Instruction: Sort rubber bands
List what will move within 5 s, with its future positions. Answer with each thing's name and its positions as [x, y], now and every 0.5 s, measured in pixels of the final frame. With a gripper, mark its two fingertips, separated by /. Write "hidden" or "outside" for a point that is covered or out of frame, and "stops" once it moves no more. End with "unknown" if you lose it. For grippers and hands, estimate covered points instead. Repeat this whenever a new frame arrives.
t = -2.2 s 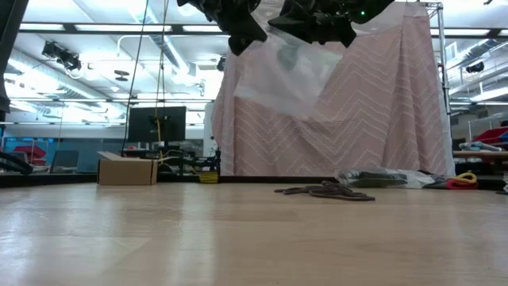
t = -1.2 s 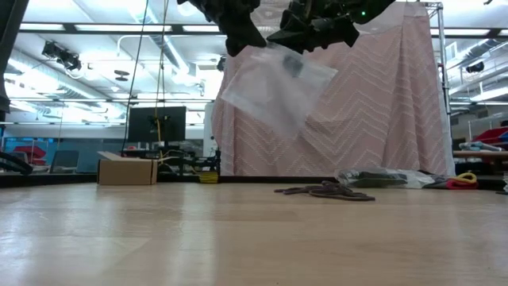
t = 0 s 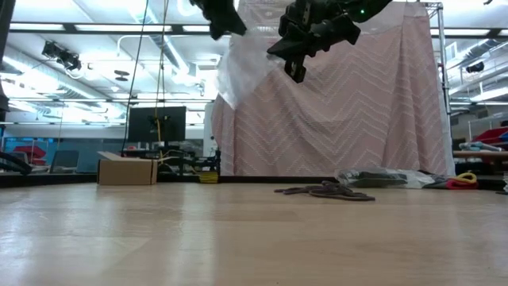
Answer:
clear plastic bag: [246, 66] [248, 83] [251, 99] [263, 91] [257, 86] [257, 83] [259, 87] [261, 94] [257, 100] [260, 105] [262, 109]
robot's left gripper: [247, 34]/[247, 34] [248, 56]/[248, 56] [245, 70]/[245, 70] [251, 59]/[251, 59] [255, 50]/[256, 49] [245, 65]/[245, 65] [260, 37]/[262, 33] [269, 41]/[269, 40] [267, 58]/[267, 58] [263, 63]/[263, 63] [260, 75]/[260, 75]
robot's right gripper: [269, 55]/[269, 55] [280, 78]/[280, 78] [280, 86]/[280, 86] [284, 70]/[284, 70] [290, 73]/[290, 73] [286, 67]/[286, 67] [295, 78]/[295, 78] [292, 75]/[292, 75] [292, 80]/[292, 80] [285, 83]/[285, 83] [284, 80]/[284, 80]

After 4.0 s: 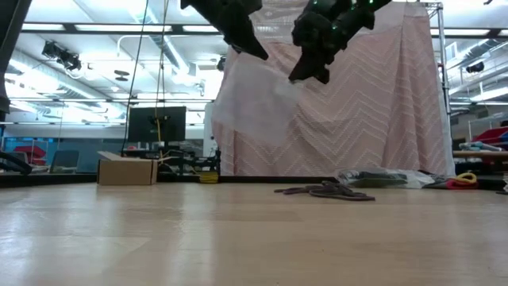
clear plastic bag: [257, 101] [260, 105] [262, 109] [267, 112] [281, 116] [273, 113] [261, 110] [249, 106] [247, 104] stops
robot's left gripper: [267, 58]/[267, 58] [264, 63]/[264, 63] [261, 75]/[261, 75] [264, 77]/[264, 77] [258, 88]/[258, 88] [273, 75]/[273, 75] [276, 71]/[276, 71] [277, 71]/[277, 71] [278, 70]/[278, 70] [275, 67]/[275, 67] [256, 63]/[256, 63]
robot's right gripper: [291, 81]/[291, 81] [285, 83]/[285, 83] [284, 80]/[284, 80] [283, 79]/[283, 79] [284, 80]/[284, 80] [285, 86]/[285, 86] [284, 82]/[284, 82] [282, 77]/[282, 77] [284, 78]/[284, 78] [280, 81]/[280, 81] [274, 76]/[274, 76]

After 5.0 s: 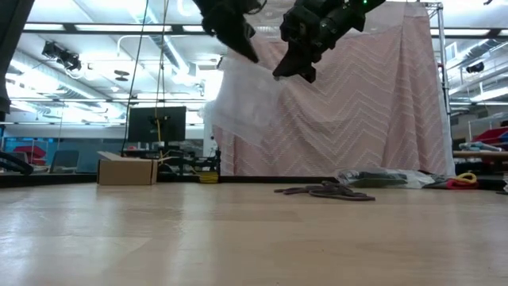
clear plastic bag: [245, 101] [245, 100] [245, 100] [243, 96] [242, 96] [253, 97] [269, 97] [260, 104] [245, 112] [237, 116] [244, 119]
robot's left gripper: [257, 61]/[257, 61] [259, 63]/[259, 63] [258, 63]/[258, 63] [258, 62]/[258, 62] [260, 60]/[260, 60] [249, 69]/[249, 69] [251, 74]/[251, 74] [254, 83]/[254, 83] [240, 84]/[240, 83] [237, 83]/[234, 78] [228, 113]/[226, 111]
robot's right gripper: [275, 76]/[275, 76] [273, 73]/[273, 73] [273, 73]/[273, 73] [273, 72]/[273, 72] [272, 72]/[272, 72] [271, 70]/[271, 70] [266, 65]/[266, 65] [261, 85]/[261, 85] [265, 91]/[265, 91] [264, 90]/[264, 90] [260, 86]/[260, 86]

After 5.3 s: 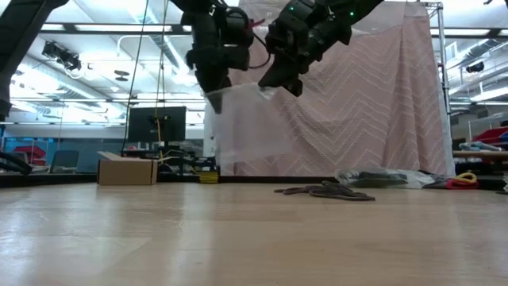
clear plastic bag: [252, 123] [275, 109] [290, 110] [282, 124] [275, 137] [268, 150] [268, 147] [267, 147] [266, 148] [296, 132] [317, 120]
robot's left gripper: [217, 114]/[217, 114] [257, 105]/[257, 105] [280, 103]/[280, 103] [294, 132]/[294, 132] [286, 96]/[286, 94] [259, 82]/[259, 80] [226, 116]/[226, 114] [260, 116]/[260, 116] [243, 102]/[243, 102] [249, 118]/[249, 117] [275, 152]/[276, 151]
robot's right gripper: [261, 88]/[261, 88] [256, 83]/[256, 83] [275, 100]/[275, 100] [289, 128]/[289, 128] [291, 129]/[291, 129] [290, 128]/[290, 128] [298, 122]/[298, 122] [290, 114]/[290, 114] [297, 121]/[297, 121] [319, 120]/[319, 120] [351, 85]/[351, 85]

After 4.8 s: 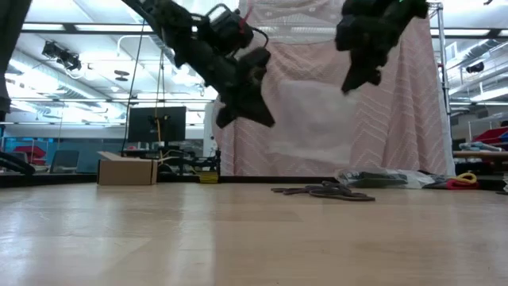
clear plastic bag: [315, 122] [321, 119] [326, 116] [322, 118] [318, 121] [314, 123] [303, 139] [294, 138] stops
dark brown rubber band: [298, 190] [298, 190] [298, 190] [285, 163] [271, 136] [257, 110] [281, 52] [284, 52] [291, 59] stops
robot's left gripper: [272, 125]/[273, 124] [275, 168]/[277, 166] [271, 194]/[279, 189] [266, 204]/[267, 204] [249, 171]/[249, 171] [260, 76]/[260, 76] [273, 8]/[273, 8] [282, 17]/[282, 17] [292, 24]/[292, 24] stops
robot's right gripper: [343, 93]/[343, 93] [352, 83]/[352, 83] [354, 87]/[354, 87] [358, 89]/[358, 89] [355, 87]/[355, 87] [343, 94]/[343, 94] [332, 111]/[332, 111] [326, 106]/[326, 106] [325, 104]/[325, 104] stops

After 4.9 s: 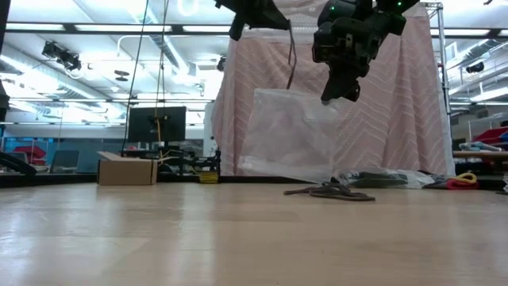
clear plastic bag: [291, 136] [291, 135] [290, 135] [289, 135] [288, 134] [276, 123] [266, 115] [271, 122] [272, 123] [278, 129] [285, 135]
dark brown rubber band: [292, 59] [298, 61] [304, 64] [302, 63] [298, 62] [294, 57] [288, 59] [282, 71] [280, 80] [280, 98] [282, 119]
robot's left gripper: [290, 26]/[290, 26] [291, 25]/[291, 25] [294, 32]/[294, 32] [292, 33]/[292, 33] [296, 23]/[296, 23] [297, 24]/[297, 24] [285, 31]/[285, 31] [278, 37]/[278, 37] [275, 51]/[275, 51] [274, 53]/[279, 51] [274, 80]/[280, 77]
robot's right gripper: [324, 102]/[324, 102] [323, 103]/[323, 103] [322, 103]/[322, 103] [322, 102]/[322, 102] [322, 101]/[322, 101] [321, 103]/[321, 103] [295, 90]/[295, 90] [299, 94]/[299, 94] [301, 96]/[301, 96] [301, 95]/[301, 95] [311, 104]/[311, 104]

